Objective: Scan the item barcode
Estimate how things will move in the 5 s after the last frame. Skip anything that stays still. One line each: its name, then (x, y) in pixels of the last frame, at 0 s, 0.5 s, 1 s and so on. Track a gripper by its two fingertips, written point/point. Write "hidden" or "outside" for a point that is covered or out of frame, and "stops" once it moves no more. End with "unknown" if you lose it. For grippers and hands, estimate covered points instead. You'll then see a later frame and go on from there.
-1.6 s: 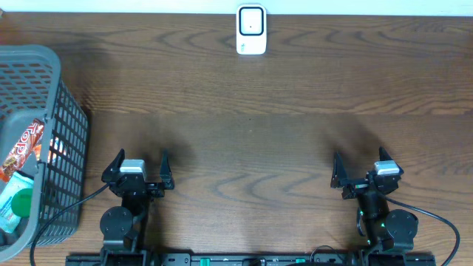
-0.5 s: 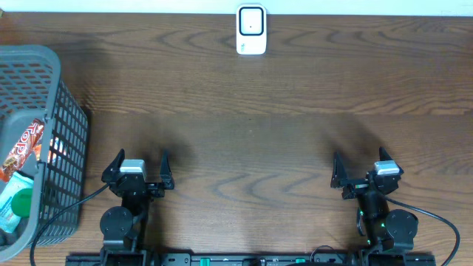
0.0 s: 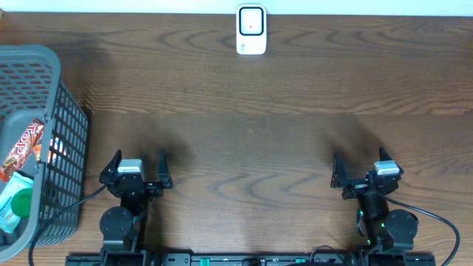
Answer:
green-lidded jar: (25, 202) (25, 202) (25, 202) (25, 202) (25, 202) (25, 202) (25, 202) (25, 202) hidden hidden (62, 69)
robot's left gripper: (119, 151)/(161, 151) (134, 136)/(178, 149) (83, 86)/(140, 87) outside outside outside outside/(9, 188) (13, 225)/(23, 186) (31, 225)/(41, 189) (35, 218)/(43, 193) outside

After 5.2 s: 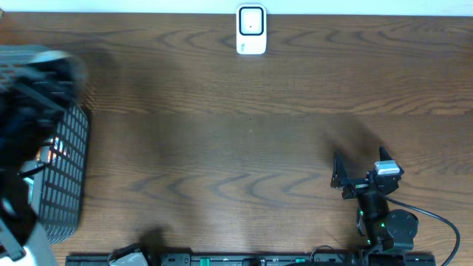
green-lidded jar: (62, 69) hidden hidden (263, 130) stops
small orange box: (49, 150) (49, 150) (49, 150) (49, 150) (49, 150) (49, 150) (49, 150) hidden hidden hidden (61, 112)
robot's left gripper: (54, 82)/(72, 59) (208, 104)/(232, 88) (246, 135)/(261, 118) (255, 146)/(275, 120) (174, 54)/(211, 23) outside (33, 179)/(29, 143) (46, 165)/(40, 133) (56, 159)/(55, 140) (12, 160)/(9, 140) (67, 125)/(66, 101)

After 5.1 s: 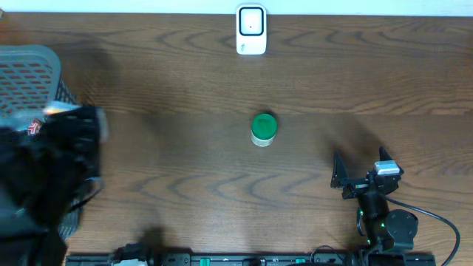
small orange box: (61, 112) hidden hidden (211, 129) stops
red candy bar: (21, 149) (21, 149) (21, 149) (21, 149) (21, 149) (21, 149) (22, 149) (26, 148) hidden (122, 106) (169, 125)
robot's left gripper: (94, 126)/(94, 102) (187, 120)/(194, 99) (219, 137)/(224, 119) (208, 105)/(226, 73) outside outside (17, 163)/(9, 129) (19, 153)/(17, 147) outside (65, 101)/(65, 99) (173, 126)/(174, 125)

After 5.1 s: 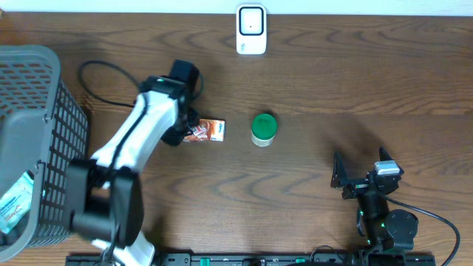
red candy bar: (181, 130) (185, 142) stops
light teal wipes packet: (14, 202) (14, 202) (14, 202) (14, 202) (14, 202) hidden hidden hidden hidden (7, 224) (7, 224)
gray plastic basket: (37, 146) (37, 146) (37, 146) (37, 146) (37, 146) (37, 146) (37, 146) (36, 150) (35, 158) (33, 165) (33, 165)
robot's left gripper: (179, 129)/(179, 128) (168, 129)/(184, 109) (142, 113)/(162, 91) outside outside outside outside/(27, 174) (1, 183)/(37, 162) outside/(33, 182) outside/(27, 199) (6, 221)/(27, 204)

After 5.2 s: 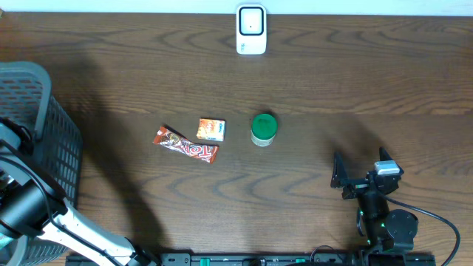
light teal wipes packet: (7, 224) (13, 192) (24, 165) (27, 161) (27, 161) hidden hidden hidden hidden hidden (22, 157)
robot's left gripper: (21, 219)/(27, 214) (8, 195)/(9, 194) outside (1, 181)/(16, 146) (12, 180)/(23, 146) (27, 182)/(38, 150) (53, 180)/(49, 151) (53, 175)/(33, 152) (39, 177)/(19, 154) (38, 177)/(25, 162) (13, 176)/(4, 163)

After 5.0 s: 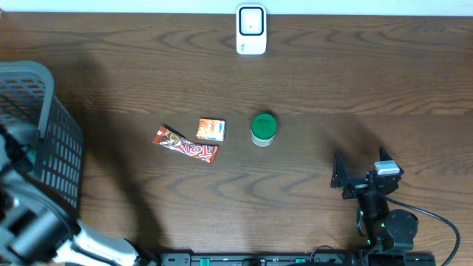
light teal wipes packet: (22, 157) (28, 104) (181, 97) (245, 141) (243, 168) (238, 174) stops
robot's left gripper: (13, 176)/(4, 163) (5, 114)/outside (190, 94)/(198, 80) (256, 137)/(269, 128) (236, 157)/(255, 147) (222, 116)/(255, 105) outside outside outside outside outside
robot's right gripper: (337, 152)/(378, 148) (337, 152)/(378, 148) (337, 152)/(378, 148) (337, 152)/(378, 148) (337, 152)/(378, 148) (337, 152)/(378, 148) (340, 150)/(381, 147) (314, 156)/(346, 139) (316, 99)/(344, 81) (261, 120)/(284, 93) (253, 132)/(272, 105)

